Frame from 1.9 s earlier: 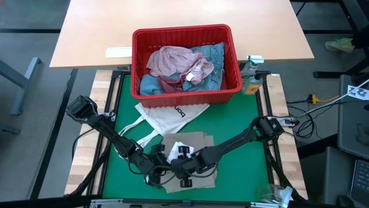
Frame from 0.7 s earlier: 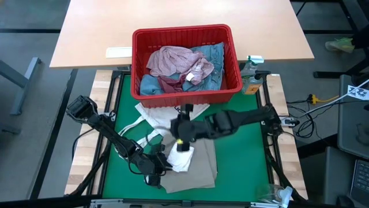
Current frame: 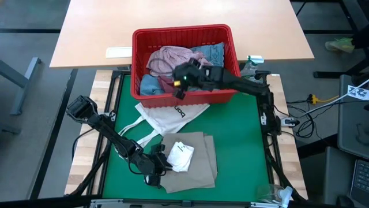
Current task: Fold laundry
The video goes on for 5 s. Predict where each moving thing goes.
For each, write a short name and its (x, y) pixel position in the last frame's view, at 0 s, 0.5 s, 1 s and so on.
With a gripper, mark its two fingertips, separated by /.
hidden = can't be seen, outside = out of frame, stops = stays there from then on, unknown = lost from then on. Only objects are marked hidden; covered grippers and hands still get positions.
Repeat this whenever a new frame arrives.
pink button-up shirt: (179, 64) (179, 64) (179, 64) (179, 64) (179, 64) (179, 64) (179, 64) (180, 62) (182, 58) (184, 57) (187, 60)
robot's left gripper: (172, 168)/(172, 170) (173, 166)/(173, 169) (175, 163)/(175, 165) (180, 155)/(180, 161) (182, 156)/(182, 163) (184, 148)/(183, 155) (183, 147)/(183, 154) (183, 145)/(183, 152) (186, 134)/(187, 141) (185, 124)/(186, 132) (163, 97)/(166, 104)
robot's right gripper: (175, 80)/(178, 75) (187, 57)/(191, 53) (191, 56)/(195, 52) (192, 56)/(196, 53) (193, 59)/(196, 56) (194, 56)/(197, 53) (192, 62)/(195, 60) (192, 62)/(193, 62) (191, 45)/(191, 45) (190, 31)/(190, 31) (198, 36)/(199, 36)

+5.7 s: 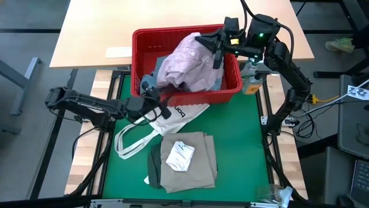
pink button-up shirt: (190, 65) (191, 65) (192, 65) (193, 66) (193, 66) (192, 69) (191, 84) (189, 112) (185, 133) (181, 155) (176, 165)
robot's left gripper: (170, 87)/(174, 93) (176, 89)/(179, 95) (177, 83)/(181, 88) (181, 85)/(181, 85) (181, 86)/(182, 88) (177, 76)/(181, 81) (167, 89)/(167, 89) (141, 141)/(141, 141) (120, 173)/(120, 173) (112, 177)/(111, 177) (117, 172)/(117, 172)
robot's right gripper: (196, 36)/(196, 36) (196, 36)/(196, 36) (196, 36)/(196, 36) (195, 37)/(196, 37) (195, 38)/(196, 37) (195, 38)/(196, 37) (200, 53)/(200, 53) (218, 98)/(218, 98) (222, 147)/(222, 147) (217, 164)/(217, 163) (209, 138)/(209, 138)

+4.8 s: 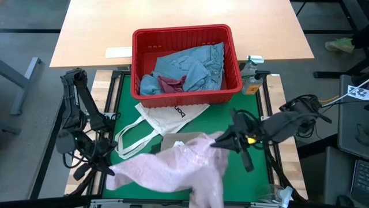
pink button-up shirt: (179, 168) (173, 161) (182, 150) stops
robot's left gripper: (115, 175)/(115, 175) (116, 168)/(116, 168) (123, 165)/(123, 166) (125, 172)/(125, 173) stops
robot's right gripper: (210, 144)/(210, 143) (208, 139)/(208, 138) (216, 110)/(217, 110) (211, 103)/(211, 103) (211, 114)/(213, 111) (212, 140)/(214, 132) (219, 178)/(218, 168) (217, 189)/(216, 180) (216, 188)/(214, 179) (215, 187)/(214, 178) (213, 183)/(212, 176)

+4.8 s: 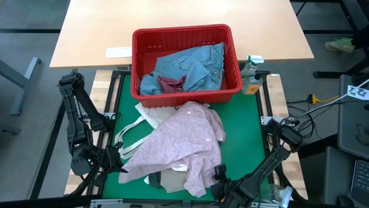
pink button-up shirt: (180, 148) (180, 148) (177, 144) (174, 139) (171, 132) (172, 115) (173, 103) (174, 99) (176, 96) (180, 114) (182, 137)
robot's left gripper: (128, 172)/(128, 172) (128, 172)/(128, 172) (124, 171)/(124, 172) (114, 147)/(114, 147) (117, 125)/(117, 125) (116, 86)/(116, 86) (110, 66)/(110, 66) (103, 51)/(103, 52) (104, 53)/(104, 53) (122, 103)/(122, 103) (123, 162)/(123, 162)
robot's right gripper: (214, 185)/(213, 177) (212, 181)/(212, 176) (213, 177)/(213, 176) (214, 164)/(214, 164) (221, 132)/(221, 132) (232, 91)/(232, 90) (245, 73)/(245, 73) (260, 61)/(260, 61) (268, 56)/(268, 56) (248, 93)/(249, 93) (243, 144)/(243, 144)

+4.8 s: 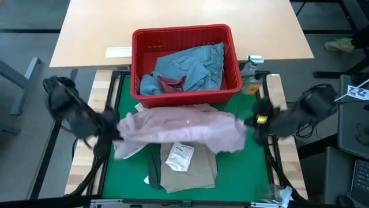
pink button-up shirt: (181, 129) (182, 148) (183, 163) (183, 166) (183, 165) (182, 160) (181, 155) (180, 151) stops
robot's left gripper: (124, 140)/(124, 140) (120, 185)/(120, 185) outside outside (124, 203)/(124, 204) (123, 173)/(123, 173) (124, 159)/(125, 159) (124, 156)/(127, 159) (121, 153)/(125, 157) (124, 152)/(126, 156) (124, 151)/(126, 156)
robot's right gripper: (240, 122)/(241, 122) (253, 173)/(253, 173) outside outside (256, 204)/(256, 203) (247, 162)/(247, 162) (244, 145)/(244, 145) (242, 142)/(242, 141) (242, 144)/(245, 141) (245, 152)/(249, 147) (243, 155)/(247, 150)

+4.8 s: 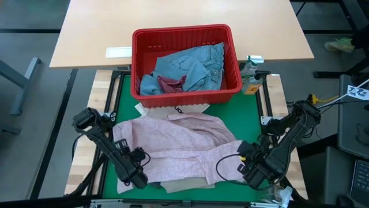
robot's left gripper: (124, 152)/(125, 157) (122, 156)/(124, 161) (134, 186)/(136, 192) (129, 190)/(131, 196) (119, 184)/(121, 190) (111, 188)/(112, 193) (125, 182)/(127, 188) (143, 172)/(144, 178) (166, 163)/(167, 169) (197, 164)/(196, 170) (202, 161)/(201, 166)
robot's right gripper: (244, 154)/(247, 149) (236, 170)/(239, 165) (233, 184)/(234, 178) (237, 176)/(239, 170) (246, 177)/(247, 171) (251, 179)/(252, 173) (244, 180)/(245, 174) (229, 185)/(230, 178) (225, 177)/(225, 170) (224, 174)/(224, 167) (219, 178)/(219, 171)

